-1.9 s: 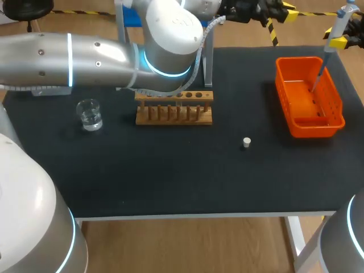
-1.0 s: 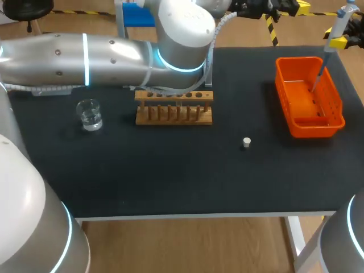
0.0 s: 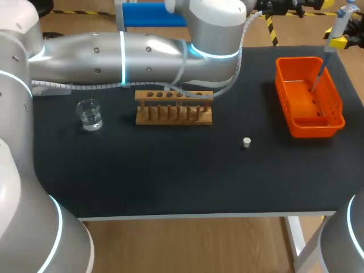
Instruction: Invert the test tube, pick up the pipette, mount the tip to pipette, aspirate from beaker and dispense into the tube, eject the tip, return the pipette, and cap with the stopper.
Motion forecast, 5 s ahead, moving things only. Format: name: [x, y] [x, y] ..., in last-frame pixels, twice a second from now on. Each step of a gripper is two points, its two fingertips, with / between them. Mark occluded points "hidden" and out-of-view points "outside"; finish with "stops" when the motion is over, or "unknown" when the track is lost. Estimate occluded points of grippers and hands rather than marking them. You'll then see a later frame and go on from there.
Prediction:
clear plastic pipette tip: [316, 83] [316, 83] [316, 83] [316, 83] [316, 83] [316, 84] [316, 85] [309, 90] [302, 96] stops
robot's left gripper: outside [343, 1]/[343, 1] [346, 2]/[346, 2] [347, 4]/[347, 4] [345, 4]/[345, 4] [346, 6]/[346, 6] [344, 10]/[344, 10] [343, 13]/[343, 13] [341, 10]/[341, 10] outside/[346, 3] outside/[331, 9]

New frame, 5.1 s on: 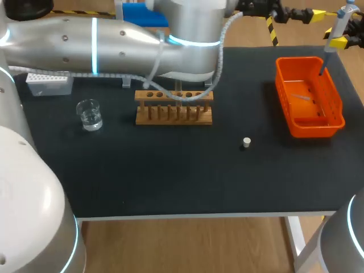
grey and blue pipette: [337, 35] [337, 35] [337, 35] [337, 35] [337, 35] [337, 35] [337, 35] [337, 36] [331, 42] [305, 53] [275, 61]
robot's left gripper: outside/[324, 12] [284, 5]/[292, 25] [250, 29]/[259, 50] [218, 46]/[229, 67] [202, 50]/[212, 71] [200, 52]/[210, 73] stops
robot's right gripper: [328, 42]/[323, 37] [328, 42]/[323, 37] [328, 42]/[323, 37] [328, 42]/[323, 37] [328, 42]/[323, 37] [328, 42]/[323, 37] [328, 42]/[323, 37] [328, 42]/[323, 37] [328, 50]/[323, 44] [300, 63]/[295, 57] [265, 70]/[262, 64]

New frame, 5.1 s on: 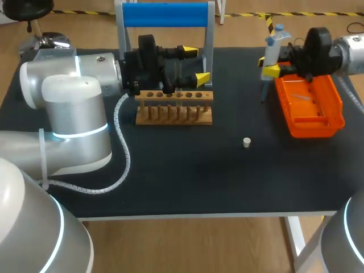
grey and blue pipette: [271, 61] [247, 71] [226, 74] [207, 75] [202, 74] stops
robot's left gripper: [199, 52]/[209, 73] [199, 52]/[209, 73] [199, 52]/[209, 73] [199, 52]/[209, 73] [199, 52]/[209, 73] [201, 57]/[207, 68] [202, 59]/[205, 65] stops
robot's right gripper: [261, 70]/[258, 64] [236, 78]/[234, 72] [214, 82]/[212, 76] [196, 83]/[194, 77] [189, 82]/[187, 76] [188, 80]/[186, 74] [188, 81]/[186, 75] [195, 85]/[188, 66] [224, 76]/[219, 54] [227, 51]/[228, 32] [208, 39]/[213, 22]

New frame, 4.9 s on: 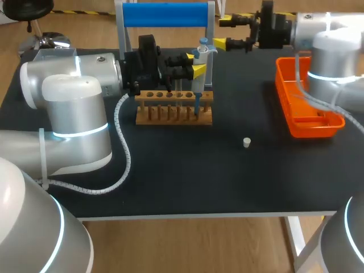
grey and blue pipette: [200, 75] [200, 75] [200, 75] [200, 75] [200, 75] [199, 75] [186, 71] [155, 61] [138, 49] [132, 40] [127, 33]
robot's left gripper: [203, 60]/[206, 65] [203, 60]/[206, 65] [203, 60]/[206, 65] [203, 60]/[206, 65] [203, 60]/[206, 65] [203, 60]/[206, 65] [189, 57]/[192, 62] [155, 48]/[160, 53] [136, 34]/[141, 38] [131, 24]/[136, 27] [127, 17]/[133, 19]
robot's right gripper: [212, 41]/[216, 24] [195, 33]/[201, 16] [186, 26]/[193, 9] [183, 28]/[190, 10] stops

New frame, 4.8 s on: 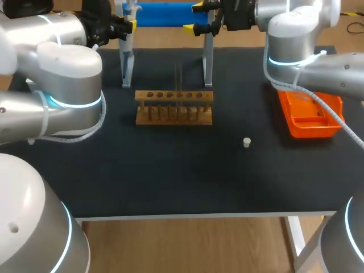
grey and blue pipette: [128, 34] [126, 30] [128, 28] [133, 25] hidden hidden hidden hidden hidden hidden hidden
robot's left gripper: [128, 19]/[134, 22] [125, 13]/[132, 15] [127, 8]/[134, 10] [130, 7]/[137, 8] [131, 5]/[138, 6] [134, 6]/[141, 6] [134, 10]/[141, 10] [134, 13]/[141, 13] [126, 11]/[150, 13] [132, 3]/[159, 8] [147, 11]/[171, 23]

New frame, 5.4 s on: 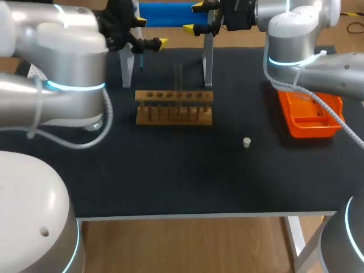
robot's left gripper: [147, 23]/[165, 40] [154, 41]/[165, 59] [167, 53]/[176, 70] [176, 57]/[181, 75] [183, 64]/[188, 82] [186, 67]/[190, 84] [186, 69]/[192, 86] stops
robot's right gripper: [182, 28]/[190, 11] [182, 28]/[190, 11] [182, 28]/[190, 11] [182, 28]/[190, 11] [182, 28]/[190, 11] [182, 28]/[190, 11] [182, 28]/[190, 11] [182, 28]/[190, 11] [182, 28]/[190, 11] [183, 28]/[190, 11] [210, 54]/[216, 34]

